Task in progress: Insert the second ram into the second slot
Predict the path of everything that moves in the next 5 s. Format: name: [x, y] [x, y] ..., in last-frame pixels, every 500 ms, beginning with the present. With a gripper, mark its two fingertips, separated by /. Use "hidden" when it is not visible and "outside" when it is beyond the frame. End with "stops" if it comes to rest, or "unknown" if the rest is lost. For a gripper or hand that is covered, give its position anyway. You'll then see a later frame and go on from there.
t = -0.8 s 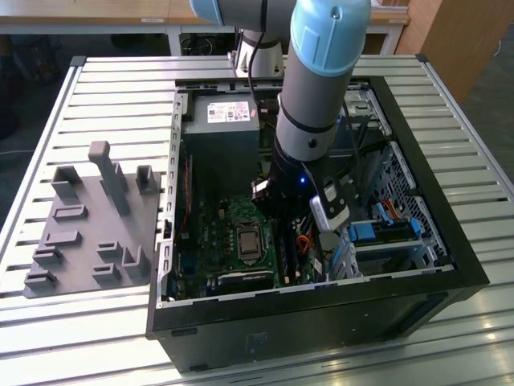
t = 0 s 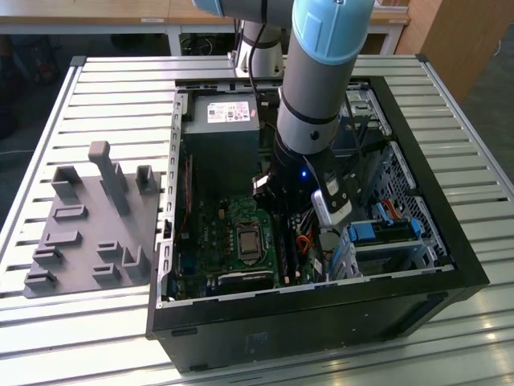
black robot gripper: [279, 223]/[284, 223] [279, 224]/[284, 224] [279, 226]/[284, 226] [279, 227]/[284, 227] [279, 228]/[284, 228] [279, 226]/[284, 226] [279, 221]/[284, 221] [280, 218]/[285, 218] [280, 215]/[285, 215] stops

